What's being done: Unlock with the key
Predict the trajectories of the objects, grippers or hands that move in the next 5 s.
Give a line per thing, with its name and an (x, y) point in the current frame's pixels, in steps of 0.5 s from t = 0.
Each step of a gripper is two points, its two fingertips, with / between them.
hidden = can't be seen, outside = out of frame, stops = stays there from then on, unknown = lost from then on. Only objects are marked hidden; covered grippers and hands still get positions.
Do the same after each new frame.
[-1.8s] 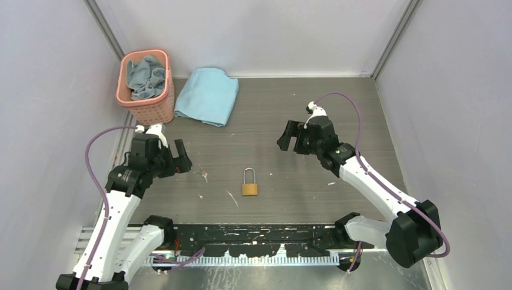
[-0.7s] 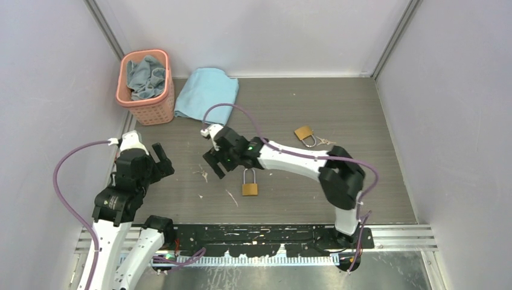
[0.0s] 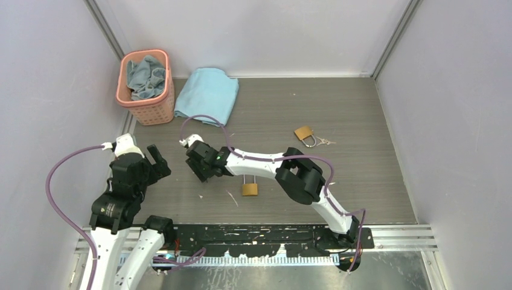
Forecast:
robot's right gripper: (201, 175)/(211, 166) (201, 174)/(208, 169) (208, 177)/(210, 176) (231, 188)/(232, 187) (234, 195)/(238, 192) (232, 197)/(241, 188) (226, 192)/(238, 183) (224, 182)/(237, 174) (221, 171)/(232, 165) (228, 191)/(237, 184) (231, 196)/(238, 190)

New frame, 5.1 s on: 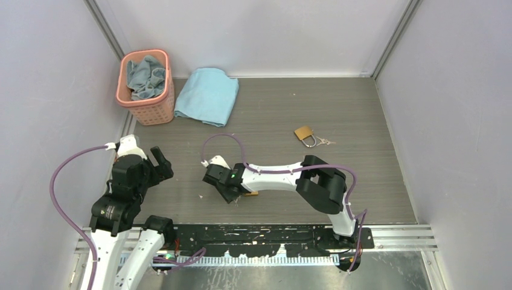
small silver keys on a ring: (234, 195) (234, 195) (234, 197) (234, 198) (238, 200) (234, 188) (234, 182) (235, 179) (235, 177) stops
robot's left gripper: (146, 171)/(169, 163) (146, 171)/(169, 163) (146, 171)/(169, 163) (146, 171)/(169, 163) (154, 168)/(176, 162) (175, 168)/(194, 165) (200, 168)/(211, 164) (209, 164)/(216, 161) (221, 166)/(226, 165) (227, 166)/(229, 165) (229, 166)/(230, 166)
robot's right gripper: (231, 196)/(238, 190) (230, 191)/(236, 187) (230, 192)/(235, 189) (231, 191)/(232, 190) (235, 192)/(236, 191) (235, 187)/(236, 186) (234, 182)/(235, 182) (232, 176)/(233, 175) (231, 171)/(232, 170) stops

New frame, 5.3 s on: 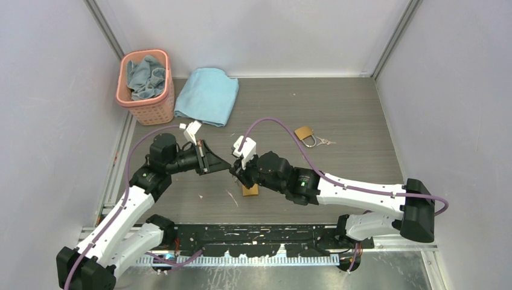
small silver keys on a ring: (234, 175) (233, 174) (233, 174) (233, 172) (232, 165) (231, 158) (230, 151) (229, 144) (228, 140) stops
robot's left gripper: (230, 165)/(231, 165) (228, 166)/(229, 166) (228, 165)/(228, 165) (227, 163)/(227, 163) (226, 154)/(226, 154) (225, 144)/(225, 144) (222, 138)/(222, 138) (222, 135)/(222, 135) (222, 131)/(222, 131) stops
robot's right gripper: (230, 170)/(231, 169) (227, 170)/(233, 163) (229, 169)/(246, 152) (238, 167)/(258, 152) (243, 164)/(260, 151) (240, 163)/(255, 150) (239, 159)/(251, 146) (230, 151)/(238, 139) (225, 146)/(230, 137) (224, 145)/(227, 138) (223, 142)/(225, 138)

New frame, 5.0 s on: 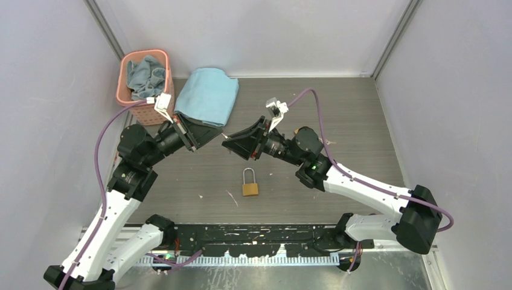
small silver keys on a ring: (227, 140) (229, 144) (236, 156) (243, 172) (244, 180) (244, 182) hidden (244, 176) (242, 171) stops
robot's left gripper: (221, 128)/(221, 128) (221, 130)/(221, 130) (215, 146)/(222, 150) (222, 159)/(226, 166) (231, 167)/(233, 171) (239, 174)/(239, 178) (243, 181)/(243, 181) (240, 174)/(240, 175) (238, 167)/(238, 168) (237, 165)/(238, 165) (237, 163)/(237, 163)
robot's right gripper: (223, 142)/(225, 138) (224, 141)/(225, 140) (236, 153)/(236, 152) (242, 174)/(243, 173) (244, 181)/(244, 180) (243, 184)/(244, 182) (242, 185)/(243, 184) (240, 184)/(242, 175) (240, 174)/(244, 166) (239, 172)/(242, 166) (238, 170)/(239, 166)

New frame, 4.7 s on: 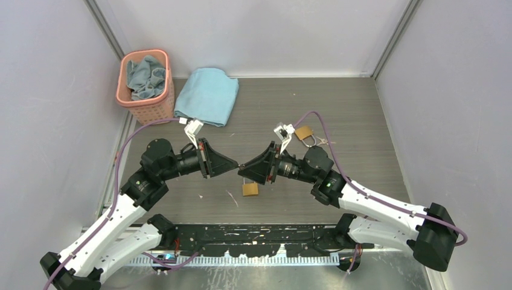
brass padlock with long shackle: (250, 184) (250, 184) (250, 184) (250, 184) (250, 184) (250, 184) (250, 184) (250, 184) hidden (242, 188) (241, 193)
small silver keys on a ring: (241, 168) (239, 171) (239, 172) (246, 173) (267, 171) (276, 170) (285, 168) (291, 169) (293, 169) stops
robot's left gripper: (237, 163)/(237, 163) (237, 163)/(237, 163) (236, 162)/(236, 163) (230, 165)/(236, 168) (224, 171)/(236, 177) (234, 188)/(248, 198) (240, 186)/(254, 200) (250, 180)/(259, 196) (251, 183)/(257, 192) (240, 183)/(250, 188) (238, 192)/(249, 192)
robot's right gripper: (238, 171)/(241, 166) (237, 168)/(238, 166) (237, 167)/(238, 166) (242, 167)/(242, 166) (267, 170)/(268, 169) (287, 170)/(289, 170) (292, 169)/(293, 169) stops

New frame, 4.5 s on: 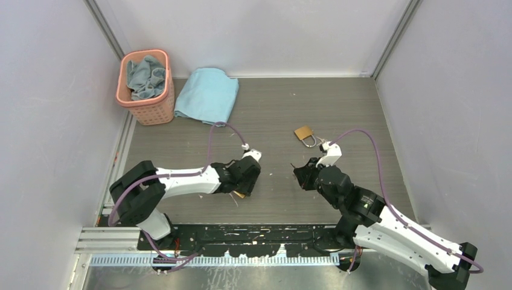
brass padlock with long shackle: (242, 188) (241, 193) (240, 197) (240, 200) (241, 200) (242, 200) (244, 199) (250, 198) (259, 196) (264, 194) (264, 193)
small silver keys on a ring: (293, 168) (296, 169) (298, 169) (301, 170) (303, 170) (304, 170) (308, 172) (311, 173) stops
robot's left gripper: (239, 183)/(249, 188) (239, 193)/(250, 193) (238, 184)/(260, 188) (240, 179)/(245, 203) (236, 184)/(234, 207) (244, 186)/(241, 207) (246, 192)/(241, 208) (260, 190)/(257, 203) (269, 185)/(266, 206) (266, 185)/(266, 205) (269, 183)/(268, 202)
robot's right gripper: (295, 170)/(296, 170) (295, 170)/(296, 170) (298, 171)/(299, 171) (301, 170)/(302, 170) (302, 170)/(303, 170) (305, 169)/(306, 169) (308, 172)/(309, 172) (313, 171)/(315, 171) stops

